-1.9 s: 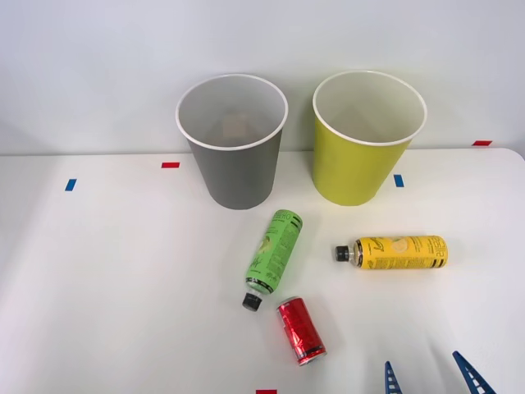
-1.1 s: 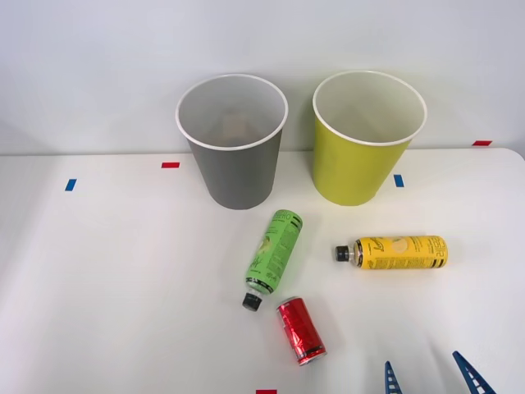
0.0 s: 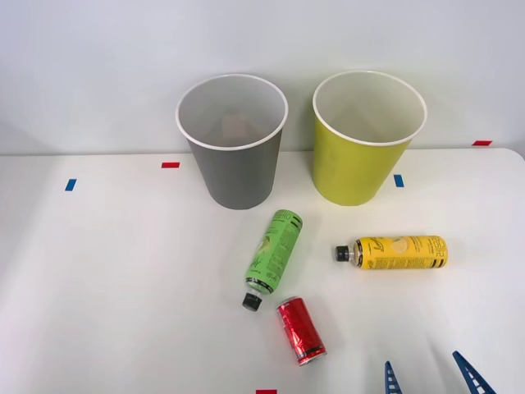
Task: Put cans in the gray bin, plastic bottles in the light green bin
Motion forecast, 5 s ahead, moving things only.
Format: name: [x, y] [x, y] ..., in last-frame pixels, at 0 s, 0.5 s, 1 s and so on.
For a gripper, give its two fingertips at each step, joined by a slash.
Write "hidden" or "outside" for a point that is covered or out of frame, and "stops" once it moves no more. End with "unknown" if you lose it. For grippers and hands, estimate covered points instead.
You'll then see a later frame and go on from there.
robot's right gripper: [391, 366]/[454, 357] [391, 366]/[454, 357] [391, 366]/[454, 357] [391, 366]/[454, 357] [390, 367]/[452, 360] [389, 331]/[447, 328] [406, 299]/[456, 312] [416, 248]/[446, 295] [418, 230]/[437, 286] [418, 223]/[429, 278] [407, 218]/[415, 269]

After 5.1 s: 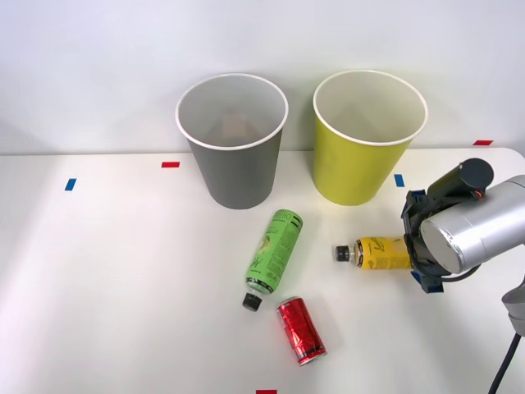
yellow plastic bottle: [393, 253] [393, 253] [393, 253] [393, 254] [401, 263] [406, 267] [400, 225] [394, 184] [398, 101] [398, 43] [394, 24]
robot's right gripper: [406, 219]/[414, 270] [403, 223]/[412, 273] [405, 229]/[416, 278] [408, 243]/[415, 265] [421, 253]/[426, 259] [418, 246]/[426, 252] [405, 206]/[414, 208] [390, 151]/[400, 151] [393, 62]/[404, 63] outside outside

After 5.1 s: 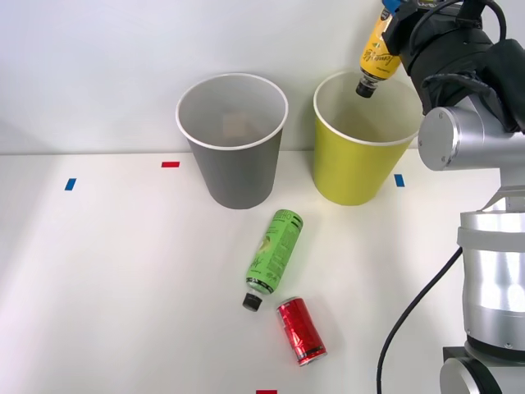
yellow plastic bottle: [392, 26] [391, 40] [373, 126] [363, 146] stops
robot's right gripper: outside outside outside [412, 35]/[480, 32] [450, 117]/[523, 114] [457, 193]/[523, 199] [464, 237]/outside [438, 275]/[503, 284] [429, 285]/[493, 292] [421, 309]/[483, 312] [402, 344]/[469, 342]

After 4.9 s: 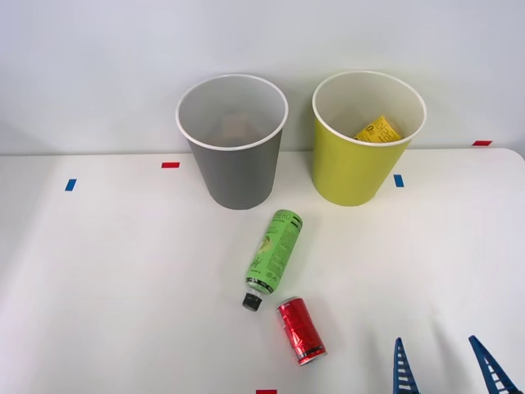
robot's right gripper: [405, 339]/[472, 338] [394, 374]/[461, 372] [394, 378]/[461, 377] stops

